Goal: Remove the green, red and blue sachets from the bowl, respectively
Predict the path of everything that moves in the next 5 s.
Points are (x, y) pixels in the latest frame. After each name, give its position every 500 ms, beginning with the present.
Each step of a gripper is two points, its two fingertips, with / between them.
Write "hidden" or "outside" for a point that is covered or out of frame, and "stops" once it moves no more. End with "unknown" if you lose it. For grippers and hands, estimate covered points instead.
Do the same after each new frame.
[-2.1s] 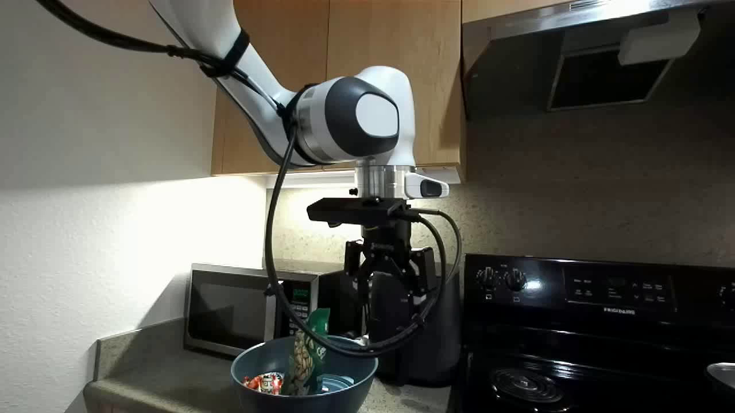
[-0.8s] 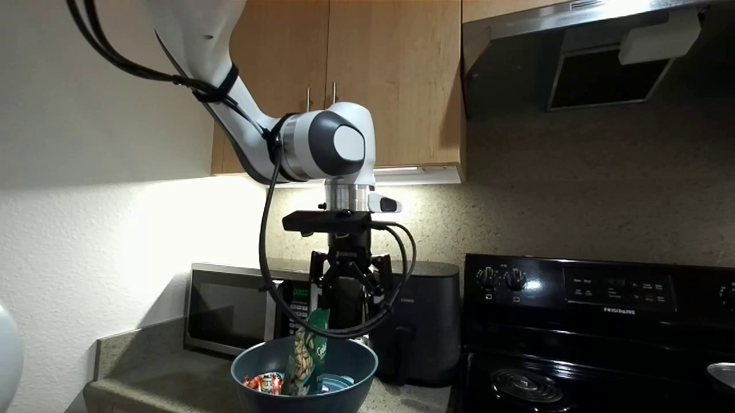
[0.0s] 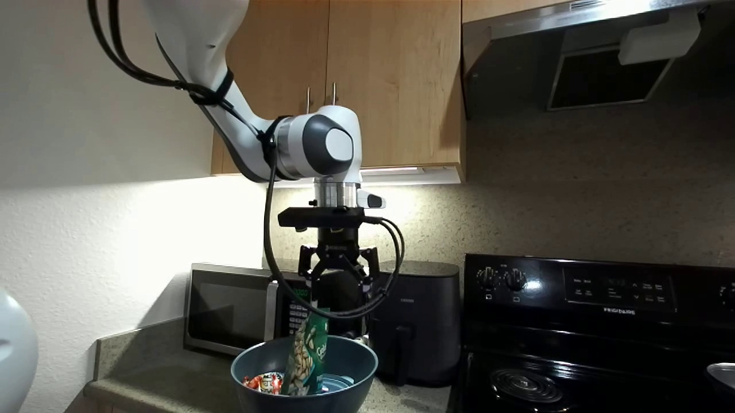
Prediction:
green sachet: (307, 356) (307, 357) (311, 360) (316, 363) (340, 351) (338, 352) (332, 357) (331, 363) (337, 360) (333, 354) (311, 360)
gripper: (361, 305)/(318, 301) (327, 304)/(284, 302) (329, 346)/(293, 344) (337, 344)/(323, 344) (352, 317)/(351, 317) (360, 318)/(347, 319) (359, 328)/(332, 328) (336, 354)/(329, 354) (345, 339)/(341, 339) (365, 299)/(363, 299) (369, 299)/(355, 301)

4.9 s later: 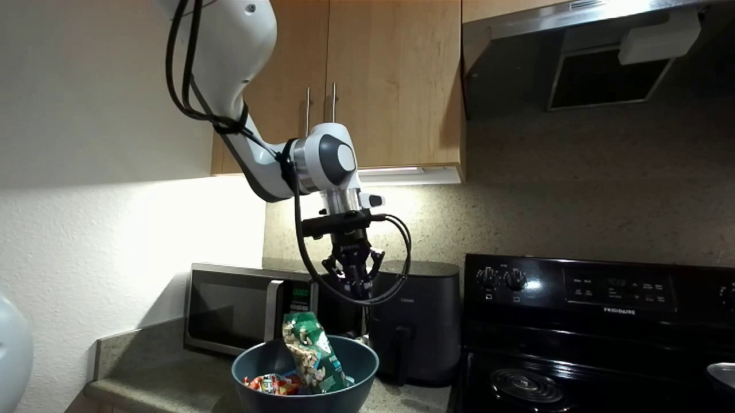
green sachet: (316, 357) (297, 370) (296, 371) (296, 371) (296, 371) (297, 372) (299, 374) (305, 372) (315, 362) (339, 329) (365, 334)
gripper: (366, 300)/(358, 301) (365, 292)/(337, 295) (341, 305)/(301, 308) (337, 329)/(295, 330) (323, 344)/(280, 345) (309, 377)/(266, 380) (308, 389)/(282, 390) (298, 388)/(292, 389) (311, 362)/(308, 362) (337, 313)/(334, 313) (367, 308)/(364, 309)

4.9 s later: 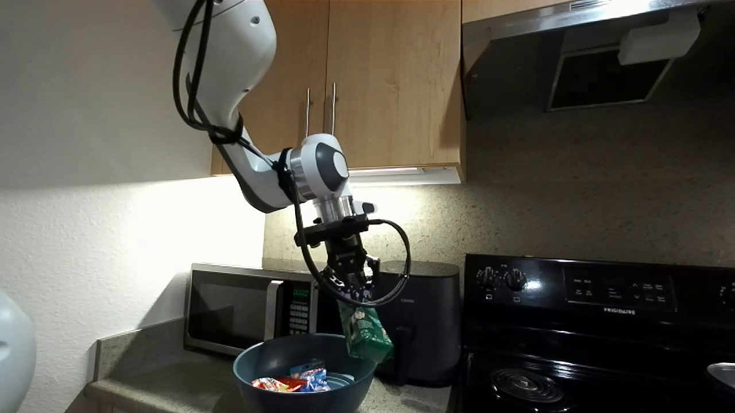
green sachet: (363, 330) (375, 360) (378, 381) (388, 392) (405, 400) (418, 406) (415, 408) (411, 409) stops
gripper: (362, 309)/(358, 309) (383, 324)/(379, 324) (381, 364)/(378, 364) (404, 376)/(401, 376) (426, 399)/(423, 399) (437, 400)/(419, 402) (438, 379)/(403, 382) (395, 334)/(359, 341) (348, 344)/(311, 352) (305, 361)/(263, 363) (302, 368)/(260, 370)

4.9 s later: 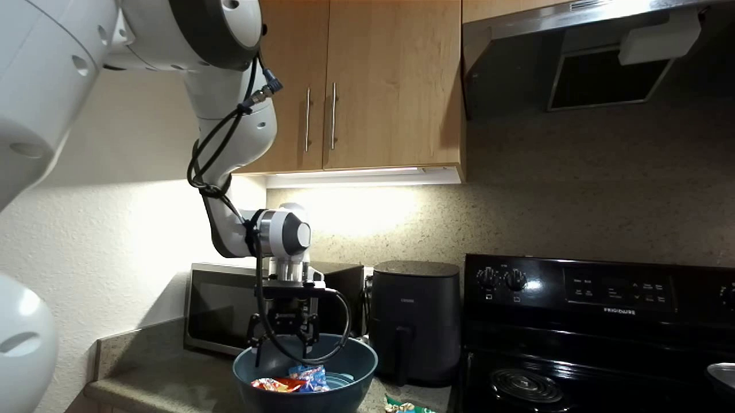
red sachet: (278, 385) (282, 388) (287, 387) (310, 350) (331, 330) (340, 332) (367, 348) (391, 367) (405, 396) (425, 396) (426, 402)
gripper: (303, 365)/(261, 367) (295, 389)/(258, 395) (284, 394)/(266, 397) (301, 352)/(298, 353) (335, 324)/(333, 325) (337, 331)/(335, 332) (360, 346)/(358, 347) (388, 365)/(386, 366) (402, 400)/(399, 401) (422, 402)/(419, 403) (438, 394)/(414, 402)

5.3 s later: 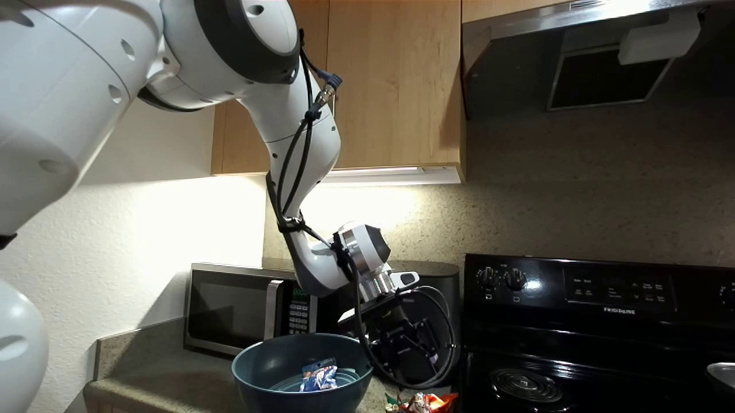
blue sachet: (318, 376) (317, 376) (317, 376) (317, 376) (318, 376) (329, 370) (339, 364) (353, 353) (380, 325) (390, 320) (396, 333)
gripper: (438, 377)/(407, 389) (409, 330)/(378, 345) (363, 316)/(334, 332) (336, 334)/(303, 348) (320, 360)/(283, 368) (329, 385)/(300, 392) (327, 386)/(314, 389) (345, 378)/(344, 378) (374, 344)/(374, 344) (378, 334)/(378, 334) (387, 355)/(386, 355)

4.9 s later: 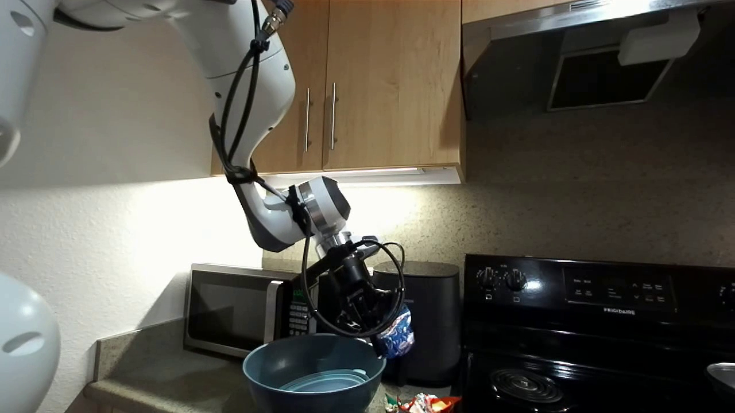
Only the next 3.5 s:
blue sachet: (395, 333) (399, 344) (407, 370) (415, 384) (418, 386) (410, 394) (404, 400) (404, 399)
gripper: (385, 353)/(385, 353) (384, 360)/(384, 360) (396, 395)/(396, 395) (403, 403)/(403, 404) (408, 399)/(407, 399) (423, 390)/(407, 393) (428, 367)/(397, 376) (411, 306)/(387, 327)

